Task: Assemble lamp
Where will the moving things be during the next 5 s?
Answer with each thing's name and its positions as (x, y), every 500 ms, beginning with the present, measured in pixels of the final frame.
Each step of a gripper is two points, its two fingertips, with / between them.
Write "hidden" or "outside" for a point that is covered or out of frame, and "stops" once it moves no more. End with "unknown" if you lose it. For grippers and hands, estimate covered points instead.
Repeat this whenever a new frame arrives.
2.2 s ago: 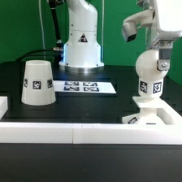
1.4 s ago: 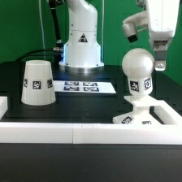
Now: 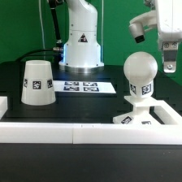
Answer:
white lamp bulb: (141, 75) (141, 75) (141, 75) (141, 75) (141, 75) (141, 75) (141, 75) (141, 75) (136, 75) (133, 75) (134, 75)
white lamp base: (141, 117) (141, 117) (141, 117) (141, 117) (141, 117) (141, 117) (141, 117) (141, 117) (139, 117) (136, 117) (136, 117)
gripper: (170, 72)/(168, 73) (168, 70)/(173, 71) (168, 69)/(172, 70) (170, 70)/(174, 71) outside (180, 70)/outside (164, 77)/(167, 67) (155, 83)/(160, 68) (145, 78)/(152, 65) (133, 78)/(143, 65) (128, 75)/(139, 63)

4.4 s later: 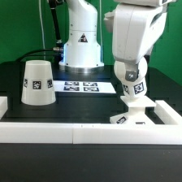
white lamp bulb: (132, 75) (134, 75) (133, 75) (133, 75) (130, 74) (136, 73) (147, 73) (153, 73) (155, 73) (155, 73) (154, 72)
white lamp base: (136, 117) (136, 117) (135, 117) (135, 116) (134, 117) (139, 117) (147, 117) (151, 117) (151, 117) (151, 116) (151, 115)
gripper: (133, 78)/(143, 65) (130, 75)/(141, 63) (124, 80)/(136, 67) (125, 80)/(135, 69) (123, 78)/(132, 70) (128, 74)/(136, 70) (142, 74)/(150, 70) (150, 74)/(159, 71) (151, 74)/(161, 71) (144, 74)/(165, 72) (138, 72)/(167, 72)

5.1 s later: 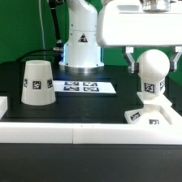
white lamp bulb: (154, 72) (158, 70) (160, 70) (157, 72) (154, 73) (153, 73) (153, 73) (153, 73) (152, 73) (150, 73) (143, 72)
white lamp base: (151, 114) (154, 114) (154, 114) (152, 116) (151, 117) (151, 117) (151, 117) (151, 117) (151, 117) (150, 117) (147, 117)
gripper: (138, 72)/(168, 71) (142, 72)/(175, 71) (148, 73)/(178, 70) (147, 74)/(172, 71) (145, 74)/(176, 70) (137, 72)/(177, 67) (137, 72)/(174, 68) (139, 73)/(167, 68) (144, 78)/(163, 72) (146, 78)/(163, 73) (146, 78)/(162, 73)

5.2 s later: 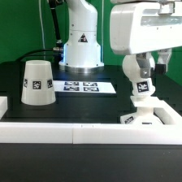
white lamp bulb: (140, 72) (140, 72) (140, 72) (140, 72) (140, 72) (140, 72) (140, 72) (140, 72) (149, 71) (153, 71) (154, 70)
white lamp base: (145, 117) (145, 117) (145, 117) (145, 117) (145, 117) (145, 117) (145, 117) (145, 117) (151, 117) (153, 116) (153, 115)
gripper: (147, 77)/(162, 73) (163, 75)/(163, 75) (158, 73)/(158, 73) (143, 66)/(163, 64) (129, 55)/(161, 53) (123, 65)/(154, 62) (121, 74)/(153, 70) (126, 73)/(152, 70) (136, 72)/(163, 70) (139, 71)/(167, 70) (140, 70)/(169, 69)

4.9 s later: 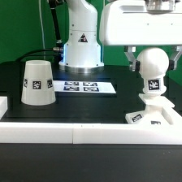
white lamp bulb: (153, 71) (158, 70) (163, 69) (167, 69) (165, 72) (165, 72) (164, 73) (163, 73) (160, 74) (158, 74) (156, 75)
white lamp base: (153, 115) (154, 114) (155, 113) (156, 113) (154, 113) (154, 113) (153, 114) (153, 115) (151, 116) stops
gripper: (139, 70)/(168, 69) (149, 69)/(178, 69) (149, 70)/(178, 69) (154, 70)/outside (152, 74)/(180, 73) (152, 74)/outside (152, 74)/outside (150, 74)/(178, 75) (152, 74)/(173, 76) (153, 75)/(174, 77) (144, 77)/(178, 77)

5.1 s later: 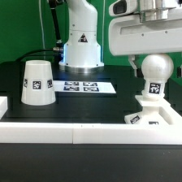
white lamp bulb: (156, 75) (156, 75) (156, 75) (156, 75) (156, 75) (154, 76) (152, 76) (150, 76) (151, 76) (153, 76) (154, 76)
white lamp base: (150, 116) (150, 116) (150, 116) (150, 116) (150, 116) (150, 117) (148, 117) (146, 117) (148, 117) (151, 117) (152, 117)
gripper: (144, 77)/(178, 77) (140, 77)/(178, 74) (142, 74)/(173, 72) (148, 75)/(169, 71) (159, 77)/(165, 71) (153, 80)/(159, 74) (149, 80)/(156, 75) (140, 79)/(159, 77) (137, 79)/(164, 78) (137, 78)/(168, 78) (143, 76)/(170, 80)

